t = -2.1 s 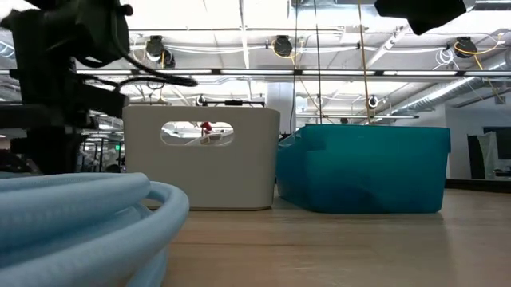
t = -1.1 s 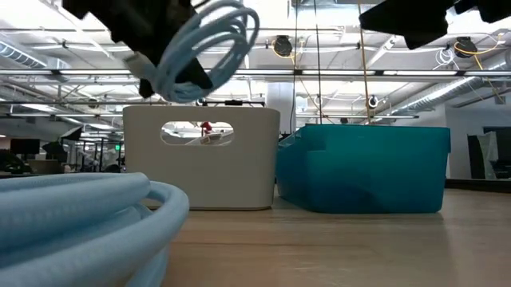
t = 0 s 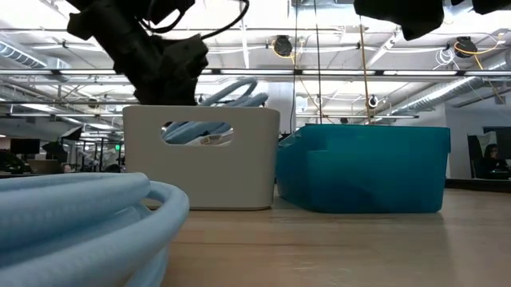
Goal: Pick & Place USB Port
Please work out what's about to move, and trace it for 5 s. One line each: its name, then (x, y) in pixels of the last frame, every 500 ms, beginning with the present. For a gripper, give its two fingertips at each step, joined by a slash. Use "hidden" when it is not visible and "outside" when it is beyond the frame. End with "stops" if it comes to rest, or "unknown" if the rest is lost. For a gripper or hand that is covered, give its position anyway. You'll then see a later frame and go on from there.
dark purple coiled cable: hidden hidden hidden hidden hidden hidden hidden hidden (332, 108) (323, 148) hidden
white plastic bin: (200, 157) (189, 157) stops
robot's left gripper: (207, 138)/(210, 136) (206, 139)/(213, 130) (206, 78)/(215, 59) (139, 22)/outside (111, 72)/(99, 57) (109, 83)/(98, 69) (115, 74)/(105, 61) (120, 67)/(111, 56) (104, 50)/(92, 35) stops
robot's right gripper: outside/(358, 5) outside/(357, 3) outside/(357, 3) (444, 47)/(402, 59) outside outside outside (373, 55)/(373, 56) (340, 117)/(341, 118) (352, 117)/(354, 120) (323, 75)/(326, 81)

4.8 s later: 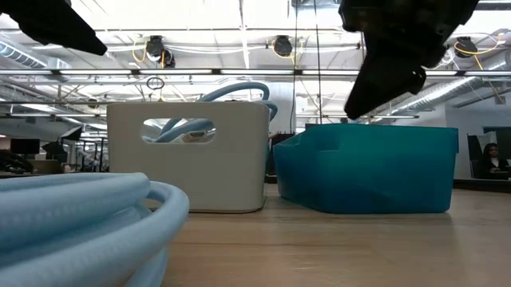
light blue coiled cable: (86, 231) (86, 231) (86, 231) (86, 231) (86, 231) (86, 231) (94, 223) (104, 212) (112, 204) hidden (255, 34)
robot's left gripper: (105, 49)/(93, 35) outside (93, 62)/(29, 29) (53, 91)/outside outside outside (48, 167)/(15, 136) (18, 277)/outside outside outside (230, 41)/(231, 39)
robot's right gripper: (346, 111)/(349, 116) outside outside outside outside outside outside outside outside outside outside

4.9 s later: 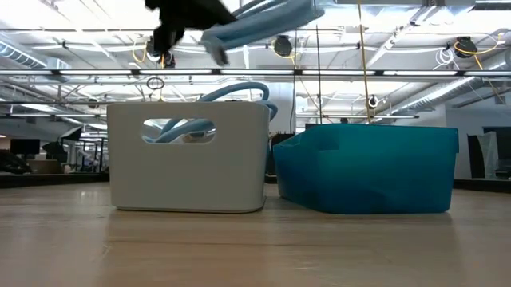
light blue coiled cable: (212, 119) (204, 126) (199, 131) (204, 130) (205, 130) (205, 130) (203, 142) (196, 143) stops
light blue coiled cable: (262, 22) (225, 80) (202, 114) (204, 111) (204, 111) (204, 111) (204, 129) (197, 132) stops
white plastic bin: (188, 157) (185, 157) (183, 157) (185, 157) (185, 157) (185, 157) (183, 157) stops
robot's left gripper: (236, 27)/(237, 26) (201, 99)/(201, 97) (180, 135)/(181, 134) (187, 125)/(196, 104) (216, 36)/(216, 23) (259, 62)/(259, 61) (268, 132)/(268, 132) (266, 96)/(266, 96) outside (145, 83)/(145, 83) (129, 140)/(129, 140)
robot's right gripper: outside outside outside outside outside outside outside outside outside (487, 169)/(487, 169) (457, 170)/(457, 170)

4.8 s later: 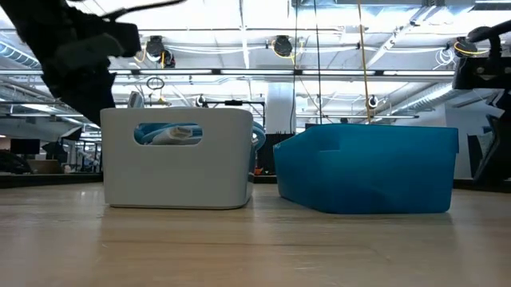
light blue coiled cable: (197, 129) (201, 127) (206, 126) (208, 125) (204, 126) stops
white plastic bin: (177, 158) (185, 158) (192, 157) (197, 157) (193, 158) stops
teal plastic bin: (366, 168) (361, 168) (355, 168) (350, 168) (345, 168) stops
robot's left gripper: (124, 135)/(124, 135) (138, 139)/(138, 139) (147, 128)/(147, 128) (148, 127)/(148, 127) (149, 133)/(149, 133) (126, 127)/(126, 127) outside outside outside outside outside
robot's right gripper: (475, 178)/(475, 178) (429, 169)/(429, 169) (388, 159)/(388, 159) (380, 154)/(380, 154) (379, 153)/(379, 153) (385, 147)/(385, 147) (472, 6)/(472, 6) (443, 168)/(443, 168) (403, 165)/(403, 165) (380, 153)/(380, 153) (358, 160)/(358, 160)

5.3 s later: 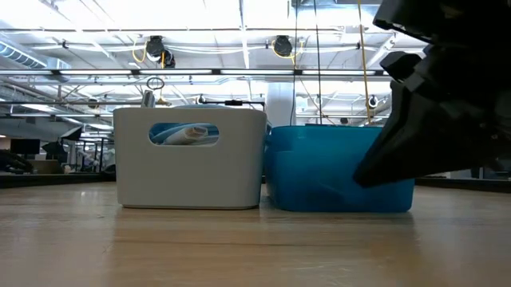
robot's left gripper: outside outside outside outside outside (147, 42)/(147, 42) (111, 27)/(111, 27) (126, 63)/(126, 63) (131, 60)/(131, 60) stops
robot's right gripper: (356, 172)/(356, 172) (345, 166)/(345, 166) (338, 163)/(338, 163) (336, 108)/(336, 108) (367, 8)/(367, 8) (422, 68)/(422, 68) (430, 57)/(430, 57) (430, 101)/(430, 101) (429, 67)/(429, 67) (421, 61)/(421, 61) (418, 65)/(418, 65)

